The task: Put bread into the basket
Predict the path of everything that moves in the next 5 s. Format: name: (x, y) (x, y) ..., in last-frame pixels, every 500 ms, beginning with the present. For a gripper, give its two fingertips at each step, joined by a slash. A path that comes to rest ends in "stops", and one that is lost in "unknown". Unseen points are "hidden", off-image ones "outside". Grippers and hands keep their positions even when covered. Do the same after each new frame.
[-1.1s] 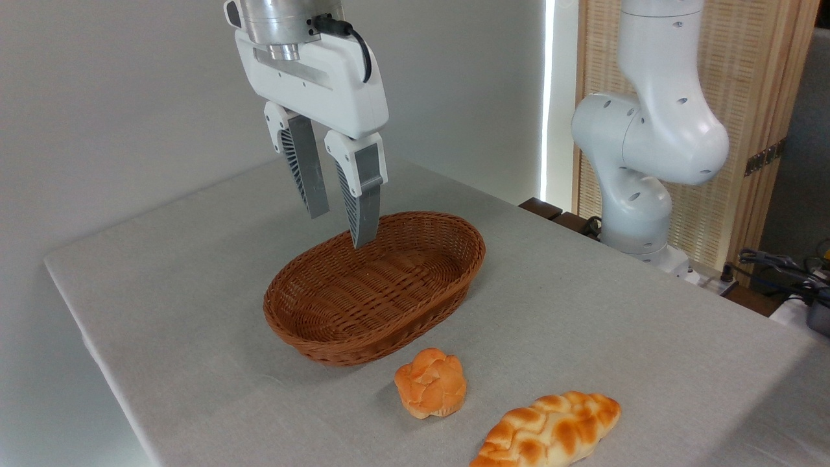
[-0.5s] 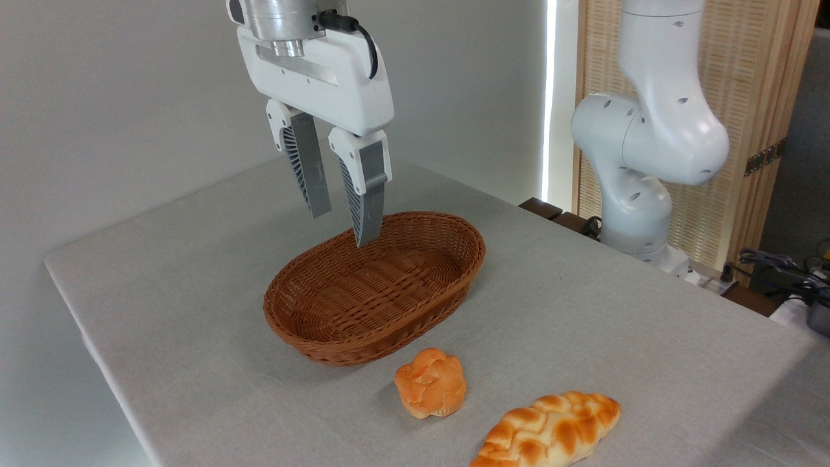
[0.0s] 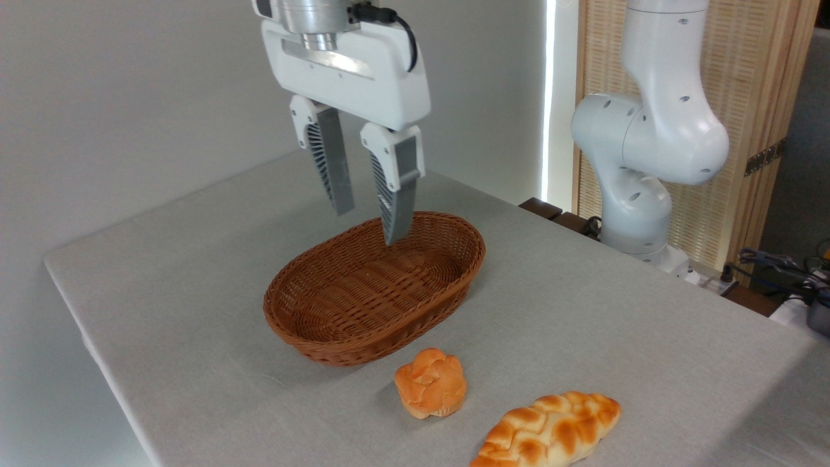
round orange bread roll: (431, 383) (431, 383) (431, 383) (431, 383) (431, 383) (427, 374) (407, 338) (348, 274) (328, 301) (338, 313) (341, 314)
white gripper with gray fingers: (345, 211)/(396, 241) (384, 280)/(434, 318) (408, 328)/(456, 370) (409, 343)/(456, 385) (411, 358)/(455, 401) (412, 356)/(446, 390) (399, 319)/(420, 341) (340, 259)/(358, 279) (319, 284)/(338, 305) (315, 280)/(340, 305) (300, 240)/(336, 269)

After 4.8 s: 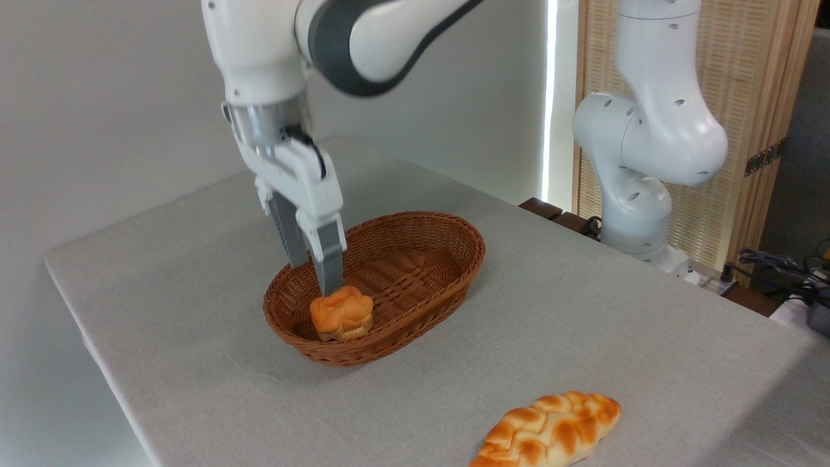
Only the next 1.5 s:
white gripper with gray fingers: (298, 265)/(331, 293) (302, 202)/(345, 232) (310, 203)/(356, 234) (311, 208)/(354, 237)

